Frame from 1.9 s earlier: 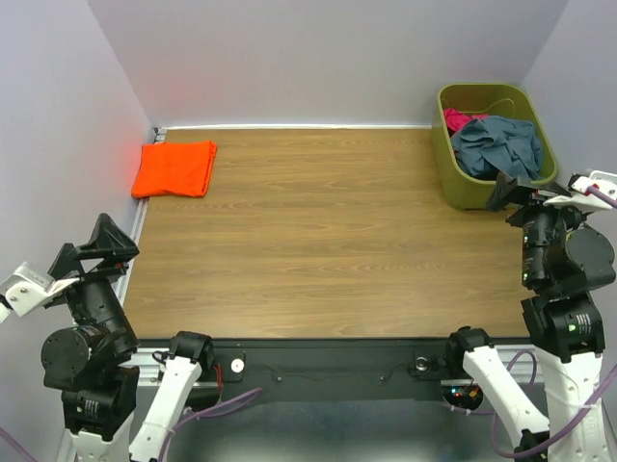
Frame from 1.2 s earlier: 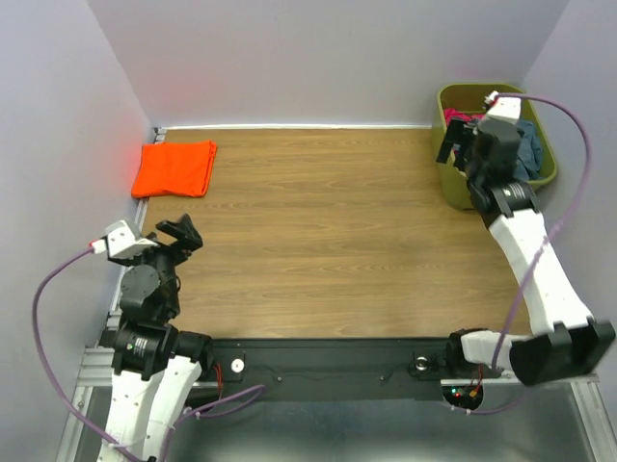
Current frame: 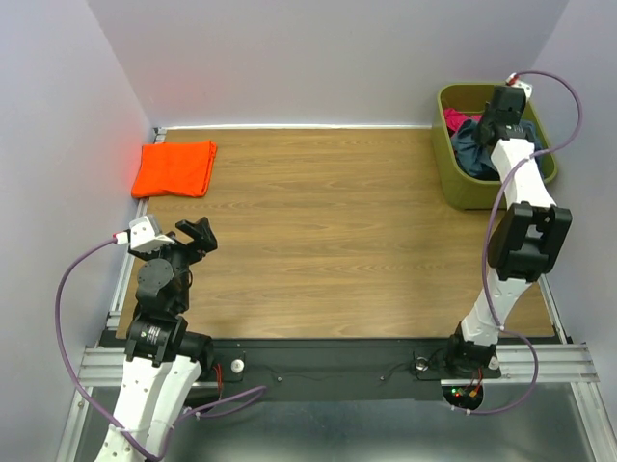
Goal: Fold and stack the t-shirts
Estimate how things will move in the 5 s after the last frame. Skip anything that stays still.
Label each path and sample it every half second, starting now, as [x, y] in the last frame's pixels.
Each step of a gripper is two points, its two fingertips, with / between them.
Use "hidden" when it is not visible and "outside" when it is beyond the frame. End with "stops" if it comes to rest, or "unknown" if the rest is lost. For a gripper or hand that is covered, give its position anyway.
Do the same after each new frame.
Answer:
blue-grey t-shirt: [496, 148] [424, 101] [281, 146] [294, 229] [314, 236] [314, 236] [314, 236] [313, 235] [306, 230] [293, 222] [290, 220]
robot's left gripper: [174, 231]/[204, 217] [173, 231]/[203, 217] [172, 232]/[202, 218] [180, 231]/[210, 218] [219, 243]/[246, 234] [227, 245]/[253, 236] [240, 237]/[263, 233] [248, 245]/[260, 244] [247, 207]/[247, 207] [241, 133]/[241, 133] [227, 139]/[251, 134]
robot's right gripper: [481, 134]/[481, 134] [387, 32]/[387, 32] [320, 25]/[320, 25] [367, 143]/[372, 142] [403, 193]/[429, 198] [382, 220]/[398, 222] [380, 220]/[396, 221] [380, 220]/[396, 222] [382, 224]/[398, 225] [384, 220]/[400, 221] [371, 206]/[384, 206]

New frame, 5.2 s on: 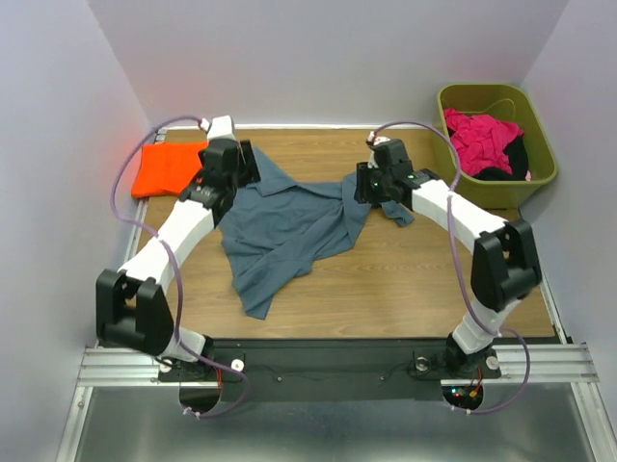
blue-grey t-shirt: [291, 222] [291, 222] [291, 222] [293, 223] [299, 226] [301, 227] [299, 226] [297, 218] [298, 213] stops
robot's left gripper: [229, 173]/[253, 168] [239, 226]/[261, 222] [243, 237]/[261, 234] [244, 237]/[259, 234] [243, 237]/[258, 234] [242, 233]/[257, 231] [240, 211]/[254, 209] [242, 189]/[258, 186] [215, 182]/[236, 176] [208, 248]/[227, 240] [227, 244]/[238, 240]
robot's right gripper: [357, 196]/[368, 195] [342, 184]/[351, 183] [345, 191]/[347, 191] [359, 183]/[359, 183] [403, 262]/[412, 265] [409, 253]/[420, 256] [410, 251]/[412, 252] [418, 238]/[421, 239] [421, 240]/[431, 244] [417, 247]/[427, 251] [425, 247]/[425, 247]

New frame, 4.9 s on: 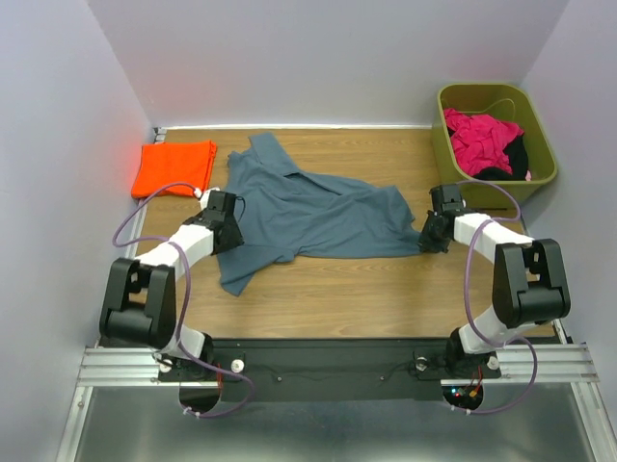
blue-grey t-shirt: [298, 213] [303, 204] [305, 204] [306, 204] [306, 204] [306, 204] [306, 204] [301, 196] [299, 193] [303, 179] [304, 168]
robot's left gripper: [223, 247]/[235, 242] [239, 215]/[248, 212] [219, 229]/[234, 221] [222, 268]/[232, 263] [226, 269]/[236, 264] [227, 263]/[238, 258] [228, 267]/[239, 262] [226, 256]/[226, 256] [208, 220]/[208, 220] [193, 200]/[193, 200] [107, 76]/[107, 76]
robot's right gripper: [423, 249]/[423, 249] [431, 235]/[431, 235] [427, 232]/[427, 232] [426, 230]/[426, 230] [426, 230]/[426, 230] [426, 229]/[426, 229] [426, 229]/[426, 229] [428, 226]/[428, 226] [437, 198]/[437, 198] [442, 187]/[442, 187] [487, 83]/[487, 83]

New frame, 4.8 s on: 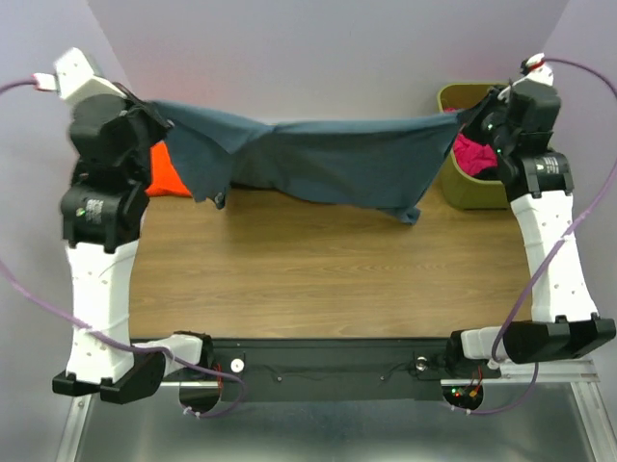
blue-grey t-shirt: [308, 158] [296, 182] [297, 207] [328, 224] [328, 225] [328, 227] [328, 228] [328, 226] [327, 223] stops
robot's left gripper: [150, 104]/[150, 104] [47, 100]/[47, 100] [70, 72]/[70, 72] [216, 112]/[216, 112] [234, 130]/[234, 130] [233, 141]/[233, 141] [236, 164]/[236, 164] [236, 151]/[236, 151] [235, 125]/[257, 116] [230, 172]/[253, 163] [224, 223]/[245, 216]
robot's right gripper: [465, 112]/[465, 112] [529, 84]/[529, 84] [536, 76]/[536, 76] [444, 132]/[444, 132] [425, 155]/[425, 155] [432, 147]/[432, 147] [438, 143]/[438, 143] [436, 140]/[436, 140] [419, 118]/[439, 123] [400, 166]/[414, 169] [385, 235]/[399, 237]

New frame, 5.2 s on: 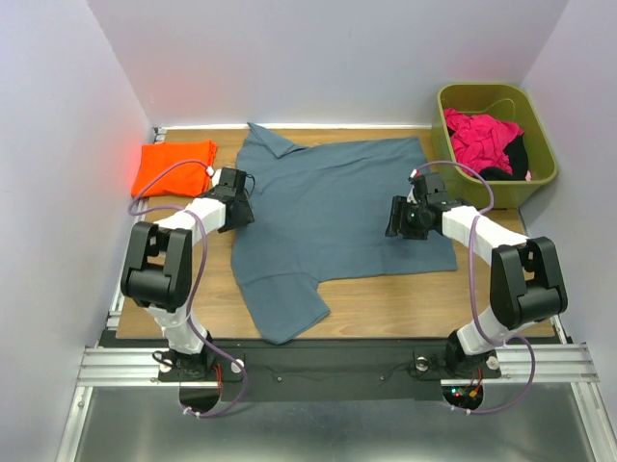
blue-grey t-shirt: [327, 220] [327, 220] [327, 220] [327, 220] [325, 221] [314, 226] [314, 226] [314, 226] [314, 226] [317, 228] [320, 230]
robot's left gripper: [231, 226]/[246, 222] [265, 210]/[266, 210] [258, 218]/[282, 220] [229, 236]/[247, 231] [238, 243]/[238, 242] [213, 262]/[230, 254] [213, 201]/[234, 191] [212, 189]/[223, 184] [219, 195]/[229, 191] [210, 196]/[214, 194] [205, 183]/[215, 181]
robot's right gripper: [385, 234]/[401, 236] [385, 233]/[403, 236] [386, 233]/[404, 236] [386, 233]/[403, 236] [385, 234]/[403, 236] [385, 234]/[403, 236] [391, 235]/[406, 237] [394, 240]/[407, 242] [394, 244]/[407, 246] [405, 246]/[417, 250] [411, 247]/[423, 252]

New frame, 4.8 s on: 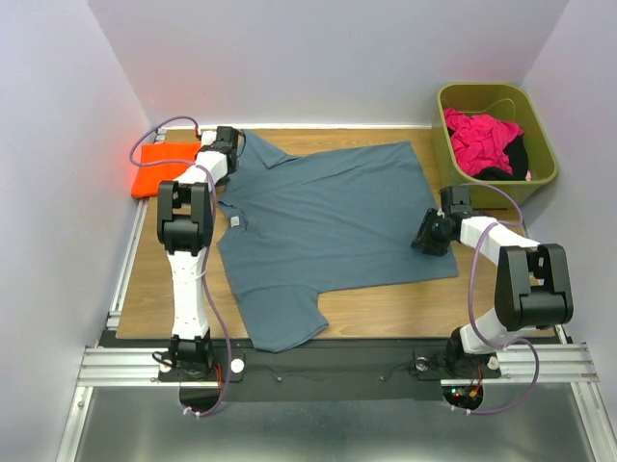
blue-grey t-shirt: [320, 230] [320, 230] [320, 230] [313, 230] [308, 230] [308, 230] [312, 254] [312, 260] stops
robot's left gripper: [204, 188]/[209, 187] [198, 191]/[218, 185] [235, 254]/[248, 251] [220, 258]/[230, 253] [209, 246]/[233, 237] [245, 230]/[265, 227] [243, 269]/[263, 264] [241, 211]/[263, 198] [246, 201]/[265, 186] [249, 198]/[267, 183] [257, 193]/[269, 183]
robot's right gripper: [414, 246]/[425, 251] [395, 247]/[410, 250] [394, 248]/[409, 250] [396, 248]/[411, 250] [391, 222]/[407, 225] [388, 227]/[402, 229] [396, 270]/[412, 273] [388, 241]/[411, 245] [387, 239]/[415, 242] stops

